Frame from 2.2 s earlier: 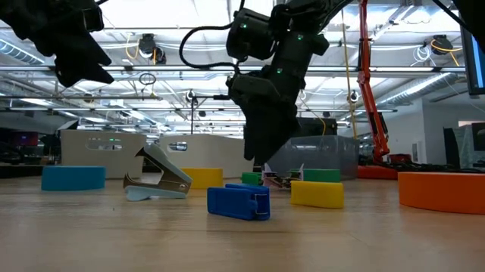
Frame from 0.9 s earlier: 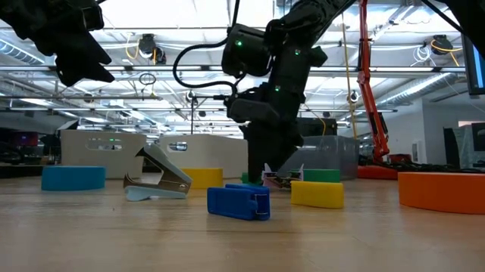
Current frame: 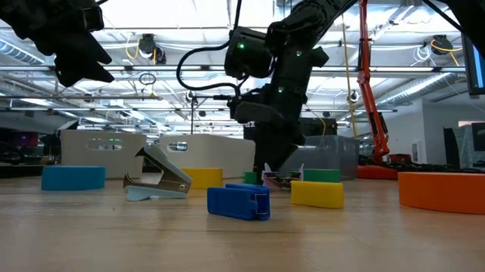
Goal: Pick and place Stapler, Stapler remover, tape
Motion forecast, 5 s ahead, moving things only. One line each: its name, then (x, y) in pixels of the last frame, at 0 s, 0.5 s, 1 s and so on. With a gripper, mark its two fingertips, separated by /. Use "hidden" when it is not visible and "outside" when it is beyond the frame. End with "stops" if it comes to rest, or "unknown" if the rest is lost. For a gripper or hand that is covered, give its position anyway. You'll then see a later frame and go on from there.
small green plastic stapler: (254, 178) (222, 104) (196, 69) (180, 46) (178, 41) (176, 37) (176, 36) (176, 37) (169, 54) (161, 74) (143, 97)
robot's left gripper: (114, 78)/(111, 61) (133, 66)/(133, 47) (154, 61)/(154, 41) (172, 57)/(172, 39) (180, 48)/(181, 30) (181, 46)/(182, 27) (185, 42)/(185, 29) (184, 41)/(184, 36) (184, 43)/(184, 38) (180, 55)/(181, 51) (147, 98)/(150, 96)
robot's right gripper: (262, 181)/(265, 181) (224, 109)/(227, 111) (184, 53)/(186, 59) (181, 43)/(182, 48) (182, 43)/(183, 49) (179, 38)/(181, 44) (179, 38)/(181, 44) (180, 39)/(181, 45) (179, 35)/(182, 49) (208, 78)/(214, 97) (243, 112)/(250, 126)

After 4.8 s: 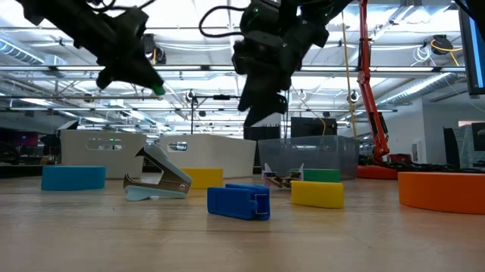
small green plastic stapler: (156, 87) (131, 112) (124, 126) hidden hidden hidden hidden hidden hidden hidden hidden
robot's left gripper: (162, 86)/(164, 83) (136, 110)/(139, 109) (128, 132)/(130, 132) (120, 145)/(122, 145) (121, 152)/(123, 153) (123, 152)/(125, 153) (122, 152)/(125, 154) (122, 134)/(126, 136) (159, 93)/(165, 88) (194, 56)/(198, 45) (218, 73)/(210, 68)
robot's right gripper: (240, 109)/(247, 124) (256, 120)/(261, 129) (284, 99)/(289, 111) (307, 68)/(309, 86) (308, 64)/(310, 82) (307, 62)/(309, 81) (307, 62)/(309, 81) (307, 61)/(308, 79) (306, 58)/(308, 78) (307, 59)/(308, 78) (311, 58)/(310, 78)

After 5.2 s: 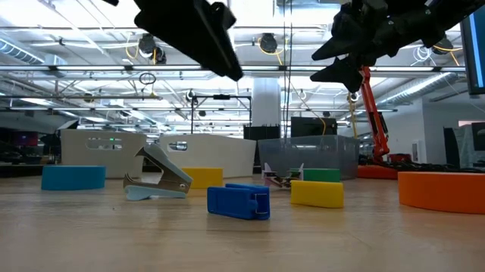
small blue plastic stapler: (238, 202) (238, 202) (238, 202) (238, 202) (238, 202) (249, 200) (247, 70) (185, 82) (128, 100) hidden hidden
robot's left gripper: (239, 77)/(226, 73) (260, 106)/(235, 104) (263, 138)/(232, 141) (262, 154)/(229, 160) (256, 199)/(218, 213) (249, 200)/(238, 204) (246, 74)/(244, 76) (164, 67)/(165, 68) (123, 101)/(124, 102) (116, 133)/(118, 134) (118, 146)/(120, 147)
robot's right gripper: (311, 60)/(311, 79) (316, 68)/(315, 87) stops

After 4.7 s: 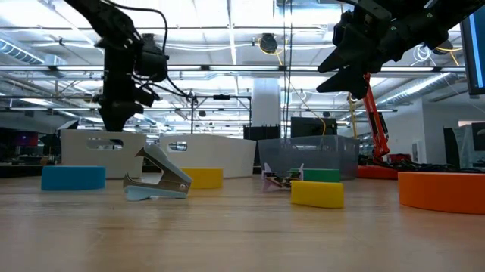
robot's left gripper: (113, 139)/(115, 141) (119, 149)/(121, 150) (123, 150)/(124, 151) (126, 149)/(129, 151) (125, 145)/(130, 147) (133, 107)/(140, 101) (122, 57)/(124, 46) (124, 56)/(121, 42) (114, 21)/(101, 2) (98, 9)/outside (96, 12)/outside
robot's right gripper: (317, 72)/(317, 90) (317, 72)/(317, 90) (317, 72)/(317, 90) (317, 72)/(317, 90) (317, 71)/(317, 90) (323, 52)/(315, 73) outside/(320, 12) outside/(295, 39) (292, 15)/(295, 67) (307, 110)/(314, 139) (309, 160)/(318, 171)

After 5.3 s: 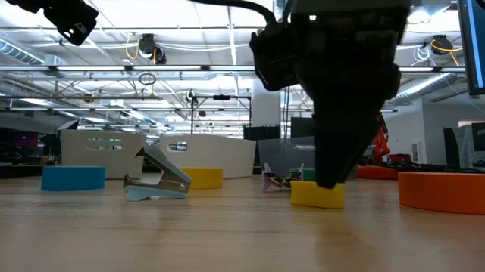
small yellow plastic stapler: (317, 194) (317, 194) (320, 186) (314, 162) (260, 100) (207, 38) (196, 23) (196, 21) (197, 27) (198, 32) (199, 36)
robot's left gripper: (96, 12)/outside (95, 14)/outside (94, 16)/outside (94, 16)/outside (127, 6)/outside (169, 11)/outside (185, 38)/(183, 21) (198, 48)/(197, 31) (188, 53)/(184, 34) (202, 42)/(201, 23) (202, 43)/(200, 29)
robot's right gripper: (319, 185)/(326, 192) (326, 206)/(332, 207) (337, 209)/(338, 209) (312, 142)/(314, 147) (209, 24)/(211, 32) (198, 27)/(198, 34) (200, 28)/(200, 35) (198, 23)/(198, 29) (201, 33)/(201, 39) stops

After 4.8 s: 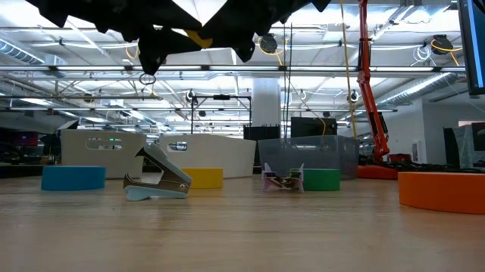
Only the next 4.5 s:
small yellow plastic stapler: (198, 34) (200, 39) (199, 54) (171, 81) (143, 104) (126, 121) hidden hidden hidden hidden
robot's left gripper: (202, 43)/(200, 25) (202, 41)/(201, 35) (203, 47)/(203, 41) (178, 86)/(179, 82) (131, 112)/(134, 111) (123, 126)/(126, 125) (123, 136)/(125, 136) (114, 146)/(116, 147) (113, 147)/(116, 149) (109, 142)/(113, 144)
robot's right gripper: (201, 35)/(201, 41) (202, 37)/(202, 43) (206, 42)/(206, 53) (267, 94)/(266, 105) (293, 105)/(289, 114) (292, 88)/(288, 96) (318, 66)/(315, 76) (341, 43)/(336, 58) stops

